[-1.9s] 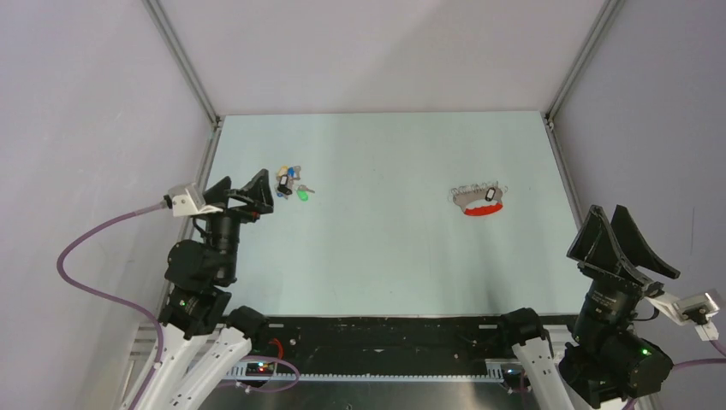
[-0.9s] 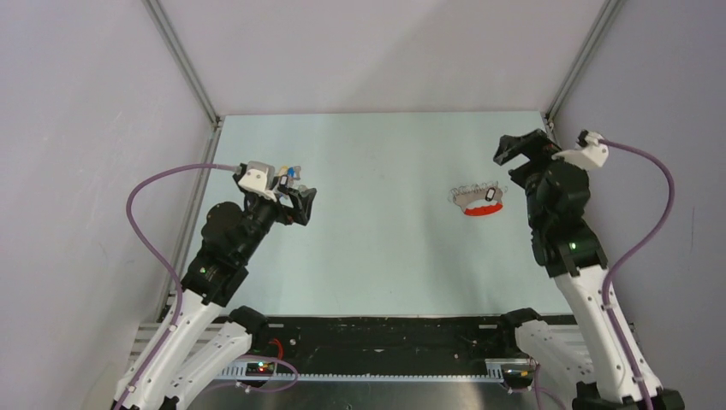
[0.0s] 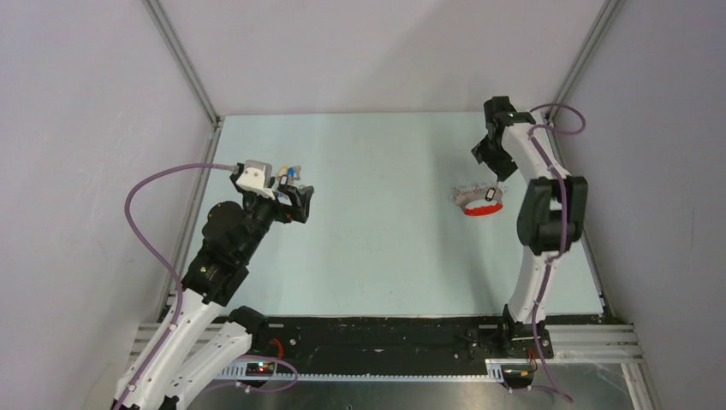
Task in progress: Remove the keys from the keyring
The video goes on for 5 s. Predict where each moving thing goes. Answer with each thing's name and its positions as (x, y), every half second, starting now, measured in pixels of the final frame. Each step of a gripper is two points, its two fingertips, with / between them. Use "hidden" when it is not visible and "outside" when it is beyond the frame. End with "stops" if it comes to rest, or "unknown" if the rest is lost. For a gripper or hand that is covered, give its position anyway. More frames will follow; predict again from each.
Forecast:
metal keyring holder with red handle: (479, 199) (479, 199) (486, 202) (490, 204) (489, 206) (489, 206) (488, 205) (489, 206) (485, 206) (468, 192) (408, 174)
key with black tag: (490, 194) (490, 194) (501, 200) (505, 202) (504, 202) (500, 197) (499, 197) (499, 197) (496, 197) (486, 188) (414, 156)
robot's right gripper: (482, 164)/(500, 180) (472, 189)/(487, 201) (481, 193)/(481, 193) (477, 177)/(492, 192) (478, 179)/(492, 193) (486, 191)/(486, 191) (443, 162)/(462, 174) (472, 182)/(490, 195) (479, 192)/(479, 192) (472, 179)/(472, 179) (410, 163)/(410, 163)

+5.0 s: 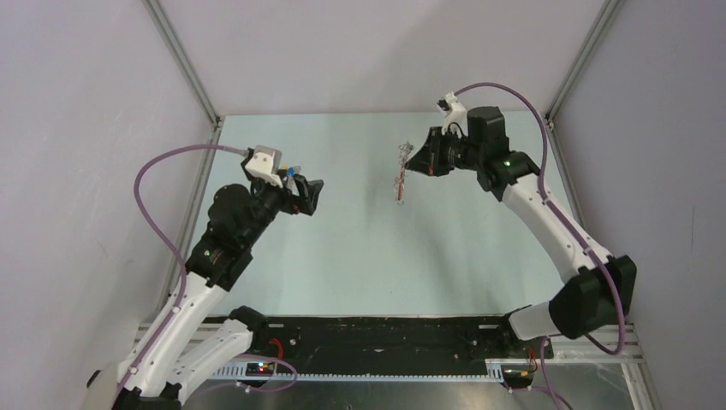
metal keyring holder with red handle: (403, 172) (398, 188) (404, 199) (399, 210) (395, 216) (392, 218) (390, 216) (384, 222) (380, 241) (377, 250) (376, 253)
key with black tag: (407, 153) (401, 162) (409, 176) (403, 191) (396, 197) (391, 198) (392, 203) (385, 224) (375, 261) (371, 285) (369, 294)
robot's left gripper: (287, 171)/(321, 181) (305, 118)/(339, 132) (357, 157)/(375, 188) (382, 175)/(392, 212) (387, 179)/(396, 217) (389, 190)/(393, 203) (382, 191)/(384, 196) (373, 195)/(375, 201) (379, 218)/(379, 224) (375, 235)/(375, 240) (374, 244)/(374, 250)
robot's right gripper: (408, 165)/(408, 165) (404, 182)/(404, 182) (412, 193)/(412, 193) (408, 209)/(408, 209) (401, 216)/(401, 216) (395, 221)/(395, 221) (394, 230)/(397, 205) (405, 213)/(414, 193) (400, 228)/(405, 207) (380, 237)/(382, 217) (362, 248)/(363, 225)

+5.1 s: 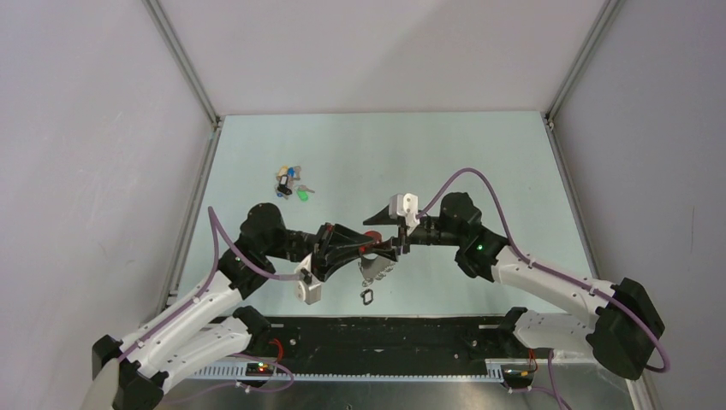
metal keyring holder with red handle: (375, 255) (379, 250) (403, 219) (425, 198) (431, 189) (415, 194) (409, 196) (406, 201) (398, 215) (351, 217) (385, 227)
key with black tag: (368, 297) (362, 288) (400, 247) (421, 216) (414, 197) (398, 201) (390, 203) (381, 202) (364, 197) (350, 203) (359, 210)
robot's left gripper: (374, 245)/(374, 250) (372, 238)/(372, 246) (380, 211)/(377, 253) (380, 186)/(390, 225) (389, 190)/(398, 224) (392, 193)/(399, 220) (395, 203)/(396, 207) (389, 197)/(389, 197) (367, 192)/(367, 192) (355, 199)/(355, 199) (366, 208)/(366, 208)
robot's right gripper: (360, 247)/(362, 224) (364, 238)/(365, 228) (399, 207)/(404, 198) (419, 188)/(426, 180) (432, 173)/(440, 168) (412, 180)/(420, 174) (405, 183)/(413, 177) (411, 180)/(429, 169) (403, 197)/(426, 176) (388, 231)/(398, 202) (382, 226)/(386, 212)

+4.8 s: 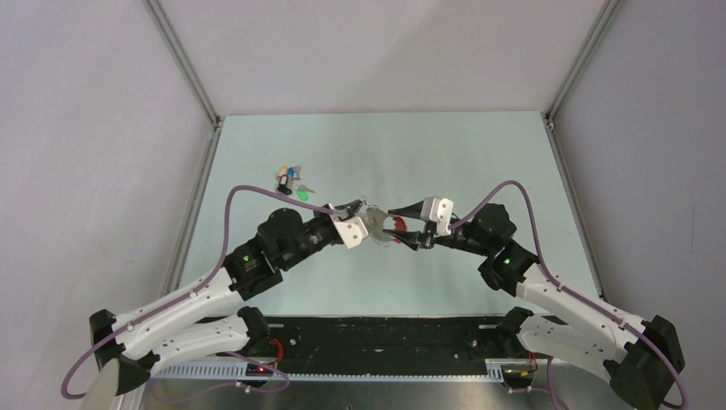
metal keyring holder with red handle: (383, 225) (390, 232) (383, 235) (382, 235) (382, 239) (386, 242) (387, 247) (386, 256) (367, 246) (369, 252) (375, 254)
key with black tag: (357, 207) (362, 215) (365, 219) (364, 219) (366, 221) (368, 226) (370, 234) (372, 238) (362, 226) stops
robot's left gripper: (361, 202)/(361, 202) (373, 216)/(373, 216) (374, 216)/(374, 216) (373, 217)/(373, 217) (374, 219)/(374, 219) (376, 223)/(376, 223) (378, 232)/(378, 232) (378, 236)/(378, 236) (370, 225)/(370, 225) stops
robot's right gripper: (383, 228)/(388, 211) (379, 226)/(380, 219) (377, 223)/(377, 221) (374, 225)/(377, 215) (376, 227)/(380, 212) (388, 224)/(392, 209) (383, 227)/(385, 215) (378, 234)/(378, 222) (379, 240)/(379, 229) (377, 240)/(377, 230) (373, 243)/(373, 233)

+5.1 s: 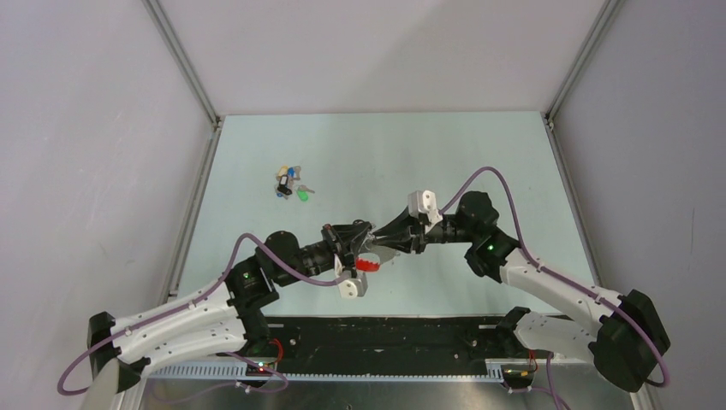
metal keyring holder with red handle: (377, 254) (365, 246) (373, 245) (375, 242) (375, 242) (375, 243) (376, 245) (377, 244) (378, 244) (373, 239) (374, 247)
robot's right gripper: (372, 241)/(372, 234) (371, 234)/(371, 234) (378, 228)/(378, 228) (382, 221)/(382, 221) (383, 215)/(383, 215) (379, 215)/(379, 215) (376, 219)/(376, 219) (373, 232)/(373, 232) (382, 223)/(382, 223) (377, 220)/(377, 220) (375, 231)/(375, 231)

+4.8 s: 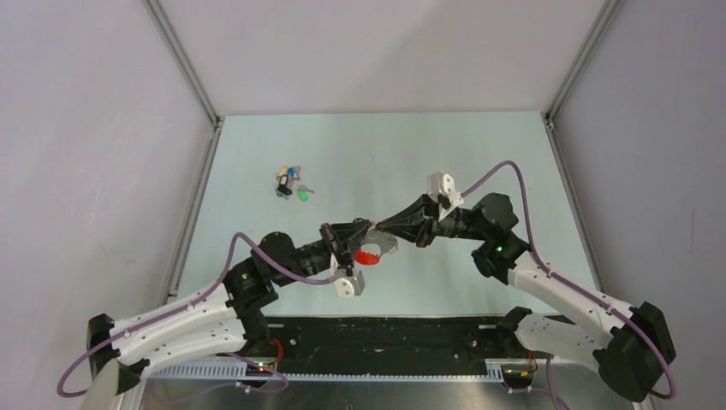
metal keyring holder with red handle: (375, 246) (371, 250) (365, 250) (364, 250) (364, 237) (366, 226) (369, 228) (370, 225) (359, 223) (362, 224) (365, 224)
key with black tag: (361, 223) (358, 222) (357, 221) (356, 222) (356, 216) (354, 205) (355, 205) (354, 204) stops
robot's left gripper: (370, 223)/(370, 223) (367, 221)/(367, 221) (366, 220)/(366, 220) (366, 222)/(366, 222) (363, 215)/(363, 215) (359, 202)/(359, 202) (359, 201)/(359, 201) (357, 201)/(357, 201) stops
robot's right gripper: (376, 225)/(376, 225) (372, 234)/(372, 234) (370, 232)/(370, 232) (364, 235)/(364, 235) (370, 231)/(373, 218) (383, 221)/(388, 206) (364, 220)/(369, 205) (360, 215)/(365, 202) (360, 215)/(365, 203) (355, 220)/(359, 209) (354, 210)/(358, 202)

